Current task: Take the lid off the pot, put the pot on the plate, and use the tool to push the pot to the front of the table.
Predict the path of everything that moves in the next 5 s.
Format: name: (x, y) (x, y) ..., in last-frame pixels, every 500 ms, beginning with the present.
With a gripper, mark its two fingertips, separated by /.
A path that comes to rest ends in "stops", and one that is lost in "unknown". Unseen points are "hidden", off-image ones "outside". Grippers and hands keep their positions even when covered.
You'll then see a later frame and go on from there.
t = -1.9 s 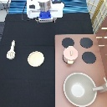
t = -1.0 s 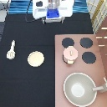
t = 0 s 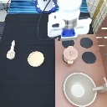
pink pot lid: (71, 53) (71, 53) (71, 53) (71, 53) (71, 53) (71, 55) (71, 49) (70, 42) (68, 39) (66, 39) (67, 39)
gripper: (60, 40)/(74, 39) (65, 47)/(78, 45) (64, 50)/(76, 49) (66, 52)/(77, 51) (69, 52)/(77, 51) (70, 53)/(71, 53) (70, 49)/(72, 49) (70, 40)/(71, 40) (67, 36)/(69, 36) (65, 37)/(66, 37) (66, 36)/(66, 36)

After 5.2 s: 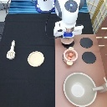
pink pot lid: (67, 39) (67, 41) (67, 43) (67, 43) (67, 43) (67, 43) hidden hidden hidden hidden hidden
gripper: (66, 38)/(67, 37) (67, 39)/(68, 39) (68, 34)/(75, 34) (65, 36)/(78, 35) (63, 41)/(76, 40) (59, 48)/(71, 48) (58, 52)/(70, 52) (58, 56)/(69, 56) (58, 57)/(69, 57) (60, 57)/(66, 57) (62, 57)/(63, 57)

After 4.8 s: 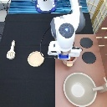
pink pot with cream handles: (70, 58) (67, 57) (61, 53) (49, 52) (35, 54) (32, 55) (35, 57) stops
reddish toy food: (70, 57) (68, 57) (62, 53) (50, 52) (36, 53) (33, 55) (35, 57) (35, 57) (34, 57) stops
gripper: (62, 57)/(64, 57) (59, 55)/(61, 55) (52, 51)/(55, 51) (39, 50)/(41, 50) (26, 51)/(28, 51) (24, 53)/(26, 53) (28, 56)/(29, 56) (27, 56)/(28, 56) (24, 56)/(31, 56) (20, 56)/(32, 56) (10, 51)/(23, 51)

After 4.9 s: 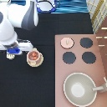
cream slotted spatula: (12, 51) (12, 51) (12, 51) (12, 51) (12, 51) (12, 51) (12, 50) (13, 46) (14, 42) (19, 38) (27, 35)
gripper: (12, 52)/(25, 52) (2, 47)/(15, 48) outside/(11, 46) (5, 44)/(15, 44) (9, 43)/(18, 43) (9, 43)/(16, 43) (13, 44)/(15, 44) (13, 43)/(16, 43) (14, 36)/(17, 36) (17, 29)/(20, 29) (26, 28)/(28, 27)

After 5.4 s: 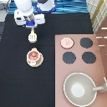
pink pot with cream handles: (34, 57) (34, 59) (33, 61) (33, 63) (33, 65) (33, 66) (33, 67) (32, 72) (31, 78) (29, 82) (29, 83)
cream round plate: (35, 59) (35, 61) (35, 63) (34, 64) (34, 66) (34, 67) (34, 68) (34, 73) (32, 78) (31, 82) (31, 83)
cream slotted spatula: (33, 33) (33, 38) (33, 43) (33, 45) (32, 44) (32, 43) (33, 46) (33, 53) (33, 58) (31, 63) (24, 62)
reddish toy food: (34, 56) (34, 58) (34, 60) (34, 62) (33, 64) (33, 65) (33, 66) (33, 70) (32, 77) (31, 81) (30, 82)
gripper: (32, 27)/(34, 27) (33, 28)/(36, 28) (33, 37)/(35, 37) (32, 44)/(34, 44) (32, 42)/(35, 42) (31, 36)/(33, 36) (33, 39)/(35, 39) (33, 47)/(35, 47) (33, 53)/(36, 52) (32, 57)/(34, 57) (24, 54)/(27, 54)

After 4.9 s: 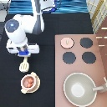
pink pot with cream handles: (29, 83) (29, 83) (32, 84) (37, 86) (38, 86) (38, 86) (38, 86) (37, 87) (35, 92) (33, 97) (30, 101)
cream round plate: (31, 83) (31, 83) (33, 85) (38, 87) (39, 87) (39, 87) (39, 87) (39, 88) (36, 93) (34, 97) (32, 101)
cream slotted spatula: (25, 62) (19, 64) (23, 73) (26, 75) (23, 72) (27, 67) (35, 66) (41, 68) (41, 74) (38, 77) (35, 79)
reddish toy food: (30, 82) (30, 82) (32, 83) (38, 85) (39, 86) (39, 86) (39, 86) (39, 87) (36, 93) (33, 97) (31, 101)
gripper: (26, 55)/(28, 55) (20, 56)/(23, 56) (24, 65)/(26, 65) (28, 67)/(30, 67) (23, 62)/(25, 62) (26, 57)/(28, 57) (34, 57)/(37, 57) (41, 59)/(43, 59) (40, 66)/(43, 66) (38, 71)/(41, 71) (34, 69)/(37, 69)

